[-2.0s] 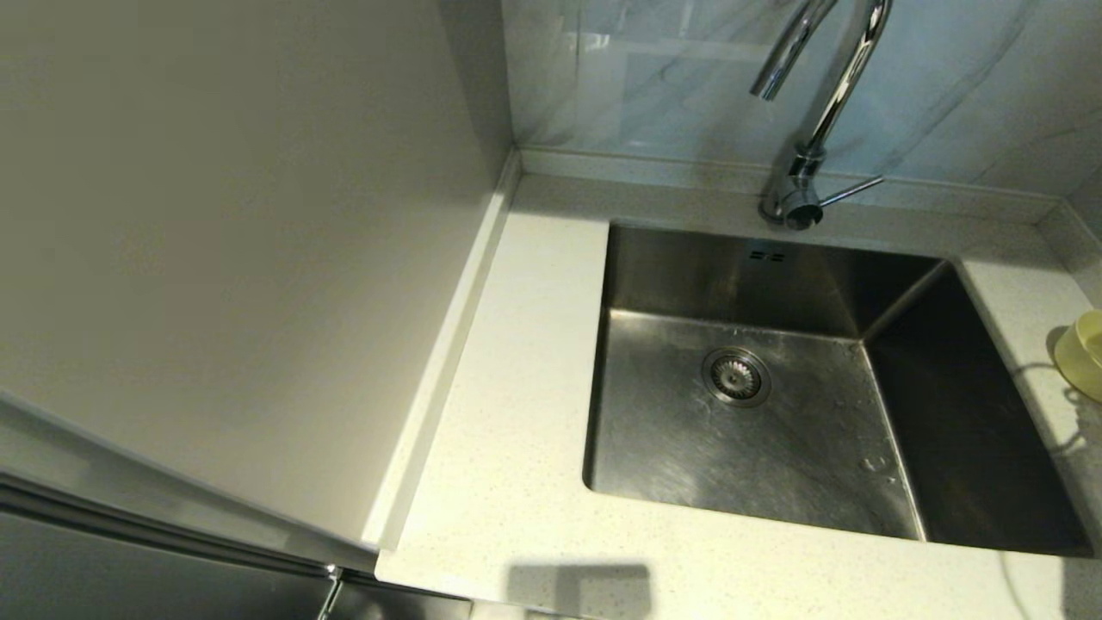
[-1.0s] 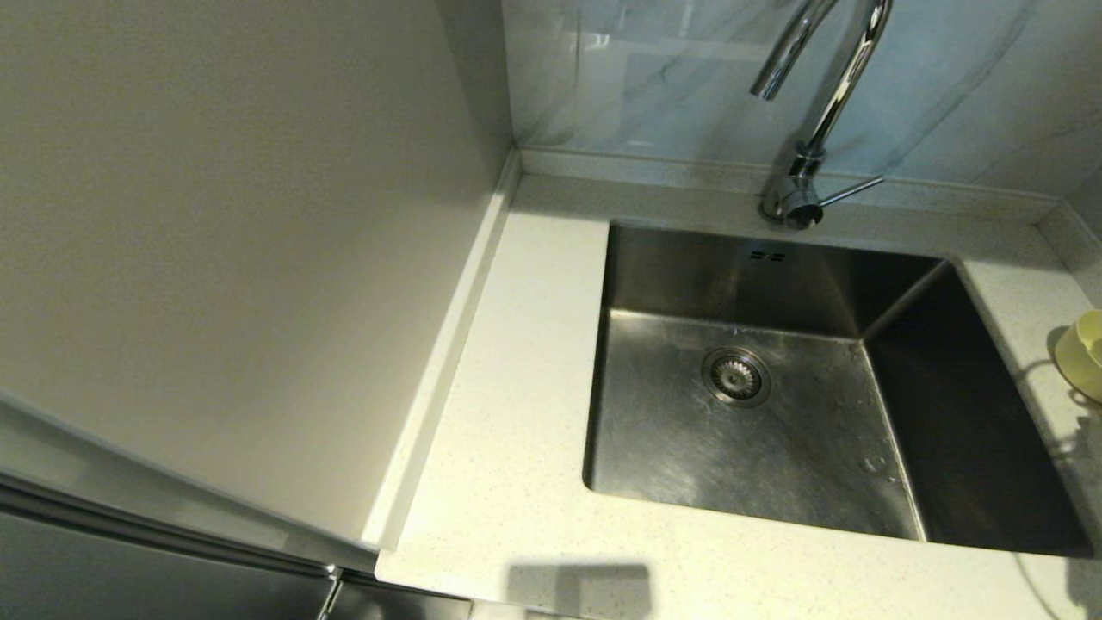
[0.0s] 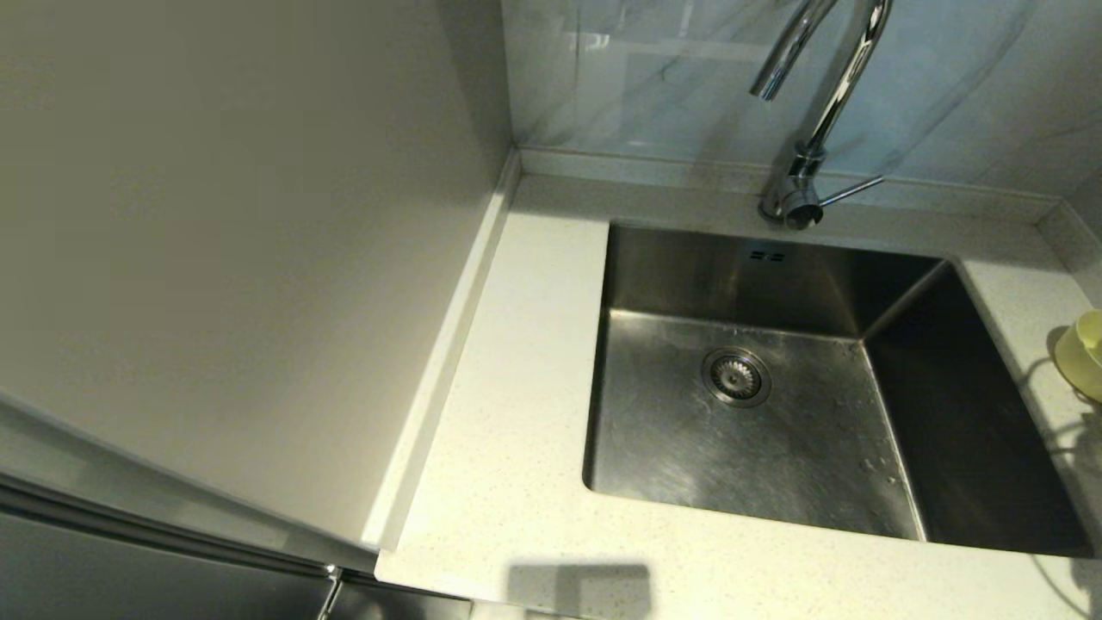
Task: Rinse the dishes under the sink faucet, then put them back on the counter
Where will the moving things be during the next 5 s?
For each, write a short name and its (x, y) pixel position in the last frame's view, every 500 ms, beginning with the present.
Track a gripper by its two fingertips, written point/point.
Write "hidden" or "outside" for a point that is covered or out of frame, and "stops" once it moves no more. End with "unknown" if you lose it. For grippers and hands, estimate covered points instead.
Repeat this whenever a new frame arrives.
pair of wooden chopsticks: hidden hidden hidden hidden (1077, 273) (1014, 333) (935, 377) (894, 409) (866, 417) (856, 415) (847, 418)
robot's right gripper: outside outside outside outside (1094, 350)/outside (996, 354)/(1005, 349) (919, 380)/(927, 376) (878, 410)/(886, 406) (852, 417)/(859, 414) (837, 409)/(843, 405) (829, 414)/(851, 401)

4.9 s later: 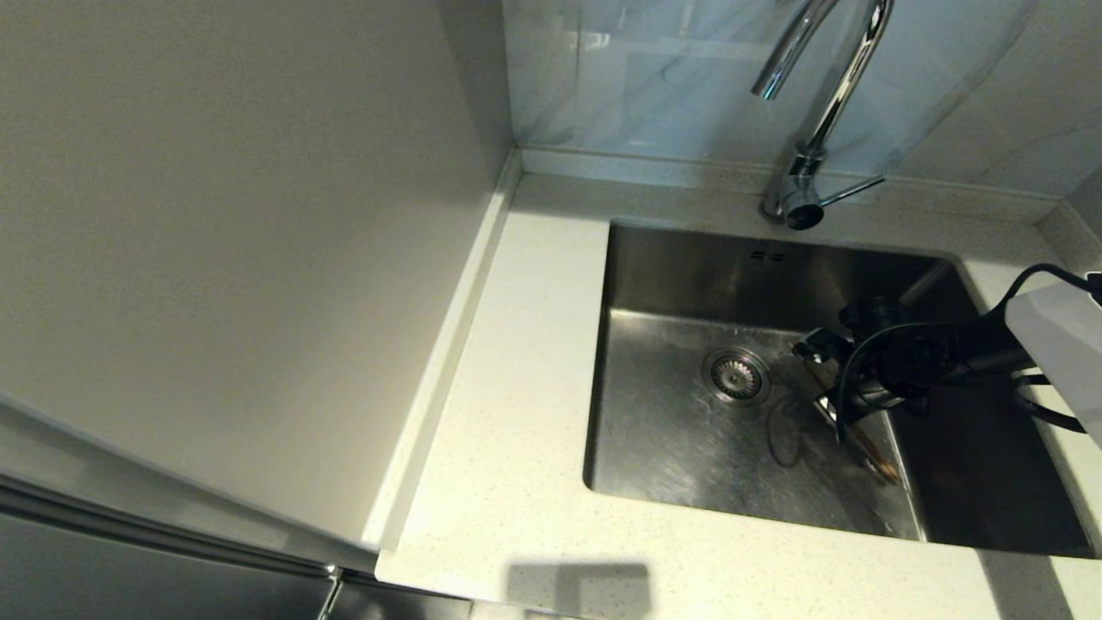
robot's right gripper: (834, 412)/(846, 405) (822, 416)/(859, 395) (853, 382)/(906, 354) (951, 333)/(1021, 299) outside outside outside outside (1069, 349)/outside (1051, 359)/outside (1041, 371)/outside

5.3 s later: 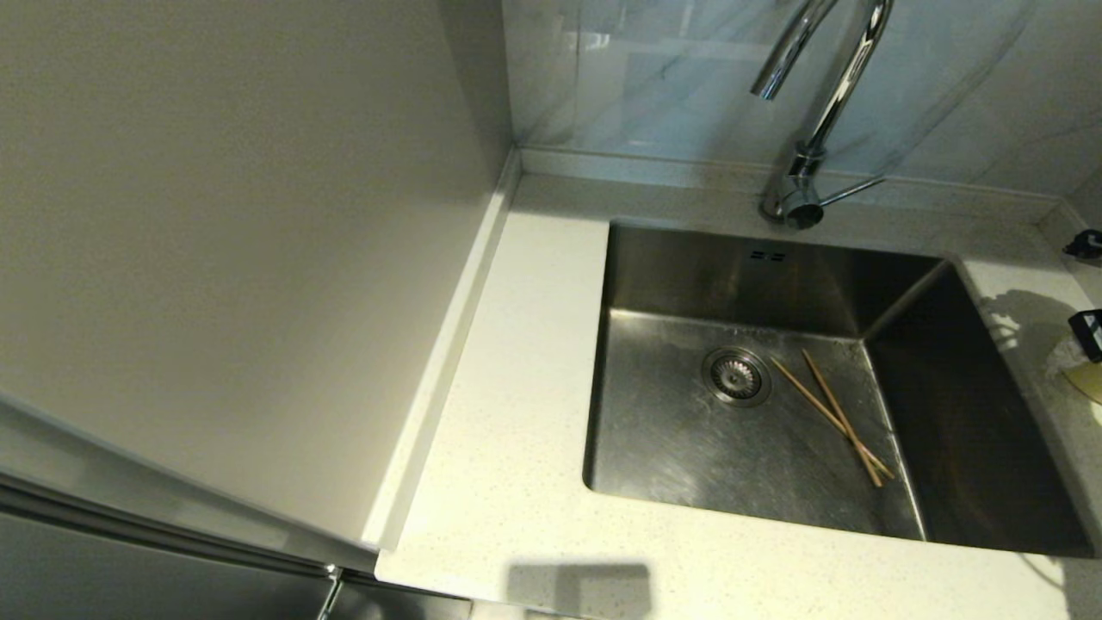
yellow bowl: (1088, 356) (1092, 356) (1097, 348) (1093, 334) (1048, 332) (957, 337) (868, 344) (825, 357) (799, 373) (784, 385) (781, 389)
robot's right gripper: (1051, 373)/outside (1082, 370)/(1084, 369) (1096, 356)/(1098, 356) (1084, 343)/(1087, 343) (1023, 357)/(1025, 356) (900, 340)/(902, 339) (821, 361)/(823, 361) (783, 377)/(784, 376) (757, 385)/(759, 385) (750, 399)/(751, 398) (747, 402)/(751, 401)

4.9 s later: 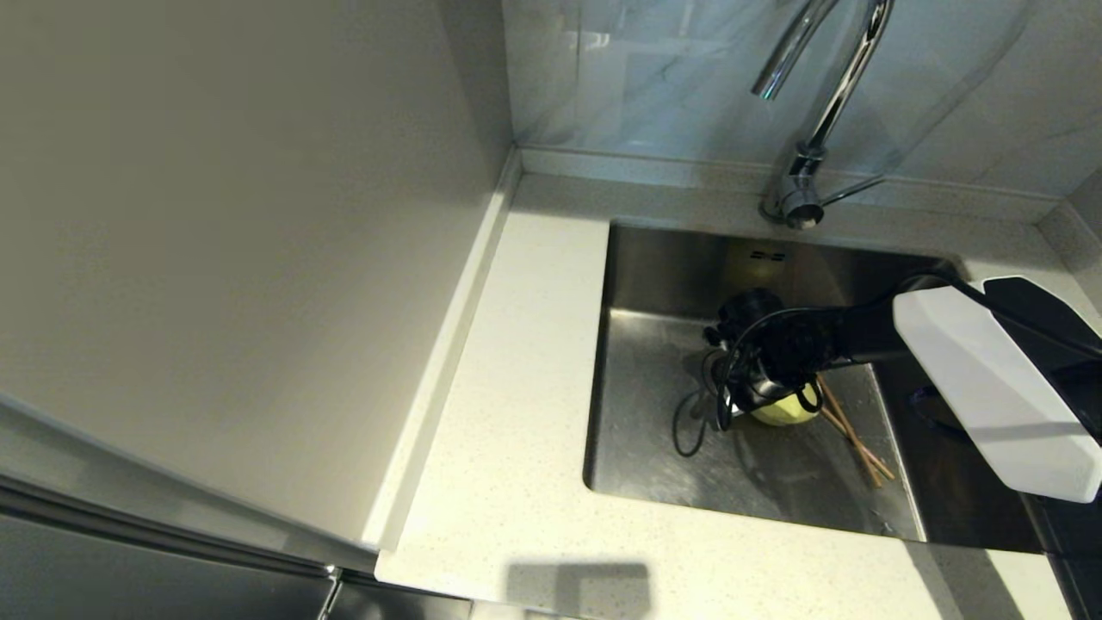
robot's right gripper: (748, 401)/(749, 401) (733, 403)/(764, 390) (753, 384)/(806, 364) (900, 344)/(939, 334) outside outside outside outside outside outside outside

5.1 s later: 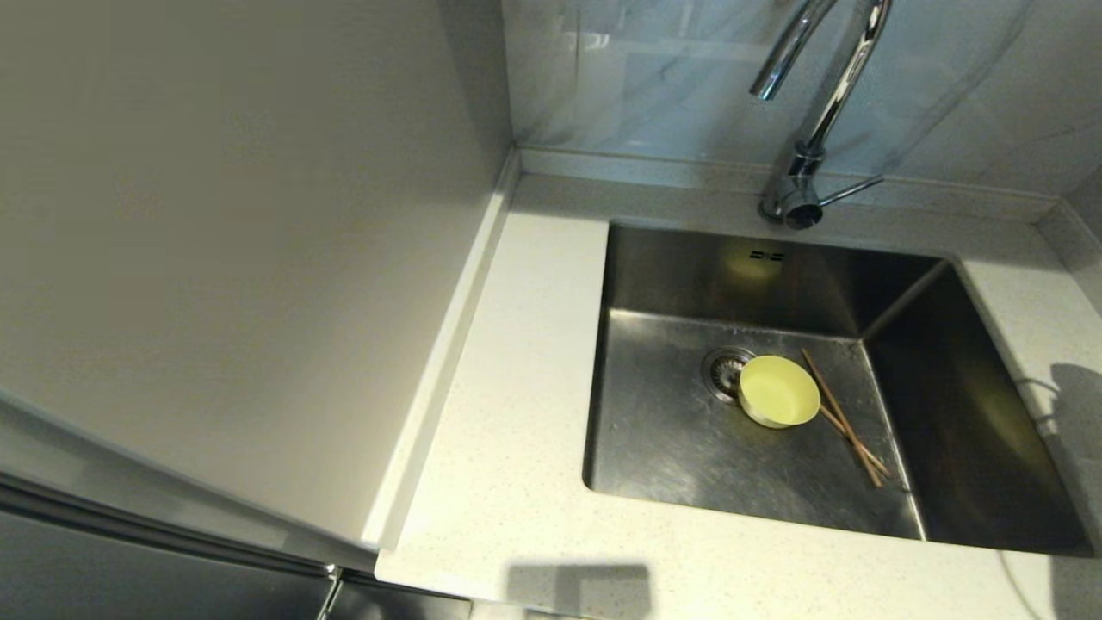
pink bowl: hidden hidden hidden (1057, 365) (924, 340) (813, 337) (755, 327) (728, 341) (717, 360) (713, 374) (709, 377)
robot's right gripper: outside outside outside (1048, 392)/(1051, 392) (869, 346)/(871, 346) (769, 351)/(771, 351) (715, 340)/(717, 339) (691, 348)/(692, 347) (683, 377)/(685, 377) (686, 388)/(688, 387) (673, 389)/(707, 377)

